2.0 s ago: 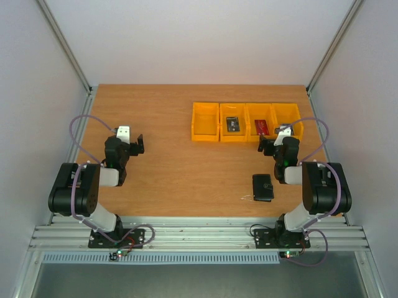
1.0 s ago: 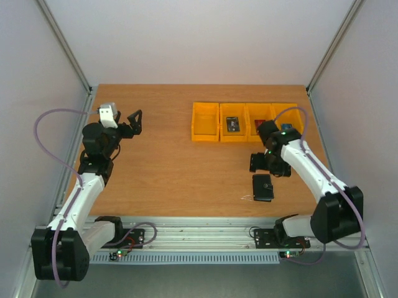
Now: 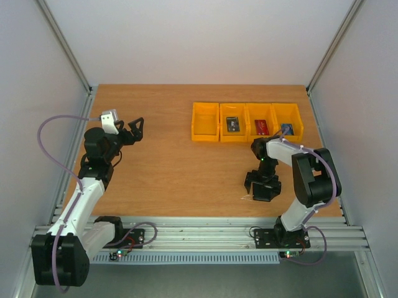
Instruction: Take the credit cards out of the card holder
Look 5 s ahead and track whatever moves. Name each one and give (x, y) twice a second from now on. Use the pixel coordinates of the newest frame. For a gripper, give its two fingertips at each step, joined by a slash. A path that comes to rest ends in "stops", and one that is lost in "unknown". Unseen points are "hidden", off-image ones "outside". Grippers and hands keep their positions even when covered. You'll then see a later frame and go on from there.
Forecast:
black card holder: (262, 188) (255, 185) (238, 176) (237, 176) (238, 176) (239, 175) (229, 148) (201, 120) (166, 112) (160, 111) (174, 128)
robot's left gripper: (123, 121)/(143, 119) (125, 122)/(144, 121) (142, 124)/(159, 126) (143, 127)/(160, 129) (143, 128)/(160, 130) (142, 128)/(160, 130) (145, 123)/(162, 127) (152, 102)/(164, 106) (157, 102)/(166, 109) (161, 106)/(162, 107) (173, 123)/(174, 125)
robot's right gripper: (247, 193)/(268, 193) (240, 187)/(255, 186) (206, 155)/(220, 149) (228, 178)/(249, 170) (226, 183)/(246, 178) (230, 182)/(245, 178) (221, 157)/(235, 153) (178, 121)/(191, 108) (161, 126)/(172, 110) (160, 131)/(174, 106) (184, 135)/(187, 108)

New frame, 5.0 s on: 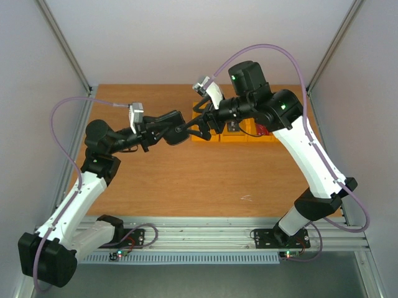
black card holder: (173, 128) (176, 136) (177, 137) (176, 138) (176, 134) (175, 127) (170, 120) (167, 120) (166, 120) (168, 122) (170, 123)
robot's left gripper: (172, 121)/(173, 123) (176, 130)/(176, 133) (176, 131)/(177, 134) (176, 129)/(176, 134) (175, 130)/(177, 139) (173, 128)/(174, 130) (169, 122)/(170, 123) (168, 121)/(169, 123) (167, 122)/(169, 123) (167, 124)/(169, 125) (169, 125)/(171, 126)
robot's right gripper: (184, 134)/(188, 106) (179, 137)/(177, 120) (179, 138)/(178, 122) (178, 129)/(178, 127) (181, 125)/(181, 122) (185, 118)/(189, 107) (173, 122)/(179, 112) (170, 119)/(174, 111) (170, 118)/(172, 114) (173, 118)/(173, 118) (199, 111)/(199, 111)

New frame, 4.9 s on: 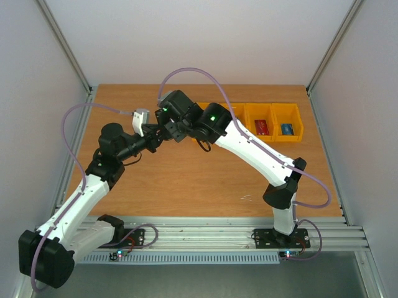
black card holder: (170, 123) (170, 122) (171, 121) (174, 123) (176, 126) (177, 128) (179, 132) (178, 128) (176, 121) (172, 121) (168, 123)
robot's left gripper: (168, 125)/(170, 126) (169, 125)/(171, 126) (170, 124)/(171, 126) (173, 126)/(175, 127) (176, 129)/(176, 131) (176, 131)/(177, 133) (177, 133)/(178, 136) (168, 117)/(178, 130) (164, 115)/(181, 130) (153, 111)/(170, 118) (152, 114)/(165, 121)
robot's right gripper: (176, 119)/(176, 119) (217, 114)/(217, 114) (183, 128)/(192, 110) (186, 123)/(194, 109) (193, 123)/(200, 109) (189, 128)/(191, 114) (179, 130)/(178, 121) (184, 121)/(185, 119) (177, 114)/(178, 112) (173, 113)/(175, 111) (179, 115)/(181, 113)

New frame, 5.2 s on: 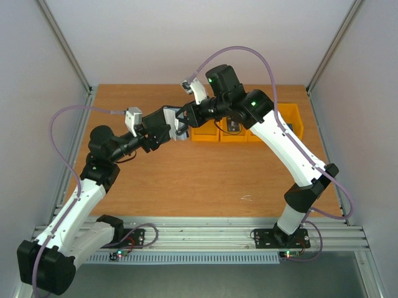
robot's left gripper: (161, 118)/(170, 126) (170, 125)/(170, 125) (170, 125)/(170, 125) (170, 125)/(170, 126) (170, 126)/(171, 126) (171, 126)/(171, 126) (171, 126)/(171, 126) (171, 126)/(171, 127) (172, 127)/(172, 127) (168, 119)/(176, 132) (158, 114)/(174, 126)
robot's right gripper: (173, 117)/(174, 115) (178, 122)/(181, 114) (190, 126)/(192, 114) (190, 124)/(192, 116) (192, 124)/(194, 114) (193, 125)/(196, 114) (192, 125)/(194, 113) (193, 124)/(196, 113) (185, 134)/(187, 120) (182, 122)/(183, 121) (181, 117)/(182, 115)

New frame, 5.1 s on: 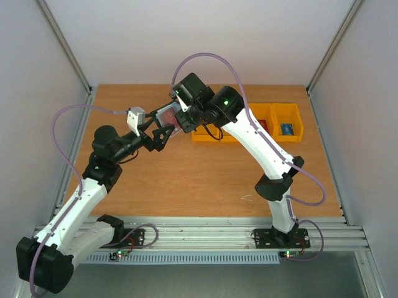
black card holder: (171, 117) (173, 119) (175, 118) (166, 118) (161, 121) (160, 120) (162, 122) (165, 124) (164, 122) (168, 127) (175, 125)
robot's left gripper: (157, 114)/(174, 126) (151, 114)/(166, 122) (159, 116)/(171, 132) (162, 112)/(175, 128) (162, 113)/(172, 124) (159, 111)/(173, 124) (162, 115)/(166, 118) (165, 118)/(165, 118) (166, 121)/(166, 121) (170, 125)/(170, 126) (169, 124)/(170, 126)
robot's right gripper: (182, 118)/(183, 116) (193, 114)/(194, 112) (187, 119)/(188, 117) (172, 120)/(173, 118) (168, 122)/(169, 121) (167, 123)/(168, 121) (168, 121)/(169, 120) (178, 120)/(182, 109) (182, 131)/(189, 111) (184, 132)/(187, 110) (184, 124)/(183, 123)

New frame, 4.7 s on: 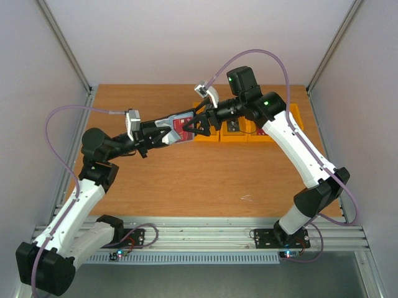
black card holder: (169, 129) (179, 122) (188, 121) (176, 126) (167, 126) (164, 122) (160, 112) (157, 107) (156, 107) (153, 108) (163, 113)
robot's left gripper: (170, 126)/(170, 126) (162, 114)/(169, 123) (141, 112)/(149, 114) (175, 127)/(179, 132) (168, 124)/(173, 129) (169, 122)/(173, 130) (163, 111)/(166, 118) (160, 108)/(162, 114) (161, 114)/(162, 117) (158, 111)/(159, 112) (156, 115)/(156, 115)
robot's right gripper: (185, 132)/(186, 110) (185, 122)/(185, 121) (199, 113)/(200, 111) (179, 120)/(180, 118) (175, 122)/(176, 120) (174, 120)/(174, 118) (171, 111)/(172, 109) (169, 105)/(169, 103) (169, 106)/(169, 104) (162, 106)/(162, 103) (170, 110)/(170, 108)

